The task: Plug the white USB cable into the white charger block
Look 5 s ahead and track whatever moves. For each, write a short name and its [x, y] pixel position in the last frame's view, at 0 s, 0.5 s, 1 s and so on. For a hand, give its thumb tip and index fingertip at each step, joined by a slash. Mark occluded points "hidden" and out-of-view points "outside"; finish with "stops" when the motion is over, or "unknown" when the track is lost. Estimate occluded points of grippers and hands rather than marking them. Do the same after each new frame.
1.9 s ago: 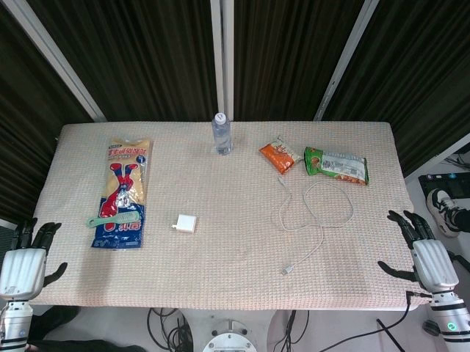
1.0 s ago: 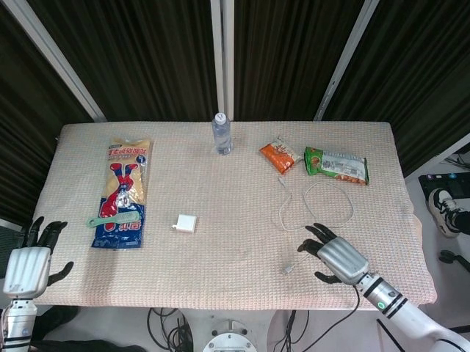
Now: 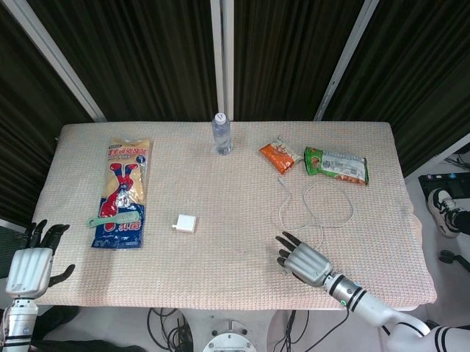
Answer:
white USB cable: [314, 223] [314, 223] [314, 223] [314, 222] [314, 217] [315, 210] [316, 206] stops
white charger block: [185, 224] [185, 224] [185, 224] [185, 224] [185, 224] [185, 224] [185, 224] [185, 224] [185, 224] [185, 223] [181, 215]
left robot hand: [73, 265]/[68, 226] [73, 266]/[68, 227] [72, 267]/[66, 227] [71, 266]/[65, 227] [73, 263]/[70, 224] [93, 249]/[98, 210] [150, 236]/[163, 202] [171, 235]/[183, 208] [182, 234]/[193, 212] [184, 232]/[194, 213] [182, 225]/[188, 204]
right robot hand: [292, 272]/[281, 264] [292, 272]/[282, 265] [292, 271]/[282, 264] [291, 268]/[283, 262] [293, 256]/[288, 249] [305, 237]/[300, 230] [321, 212]/[316, 205] [332, 211]/[328, 204] [339, 212]/[335, 205] [341, 213]/[338, 206] [331, 214]/[328, 207]

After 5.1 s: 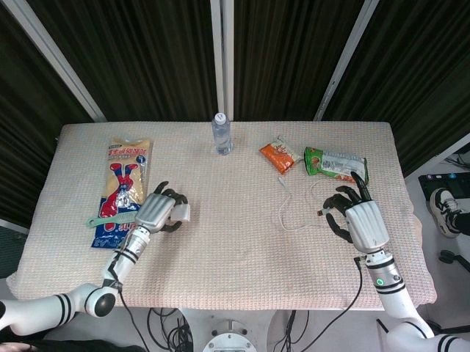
white USB cable: [317, 206] [312, 205] [300, 202] [291, 202] [288, 202] stops
white charger block: [179, 213] [176, 200] [185, 190] [193, 188] [196, 188] stops
left robot hand: [181, 223]/[187, 202] [179, 211]/[183, 189] [188, 202]/[191, 179] [196, 199]/[198, 177] [199, 199]/[201, 176] [200, 199]/[203, 175] stops
right robot hand: [328, 215]/[325, 208] [280, 207]/[275, 200] [243, 191]/[239, 184] [225, 191]/[221, 183] [221, 189]/[217, 182] [219, 189]/[215, 182] [218, 189]/[214, 182] [217, 190]/[213, 183] stops

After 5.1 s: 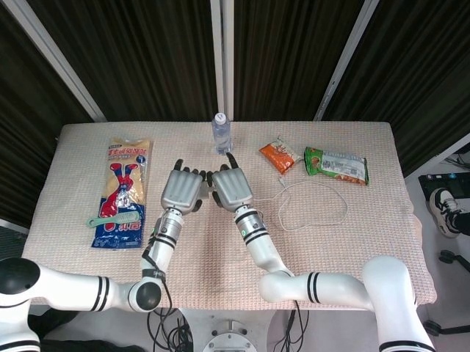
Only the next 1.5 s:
white charger block: [198, 190] [196, 190] [190, 193] [184, 198]
left robot hand: [201, 201]/[205, 177] [200, 201]/[204, 177] [193, 204]/[197, 181] [185, 209]/[188, 186]
right robot hand: [214, 192]/[210, 185] [216, 196]/[209, 176] [237, 200]/[227, 159] [264, 199]/[254, 153]

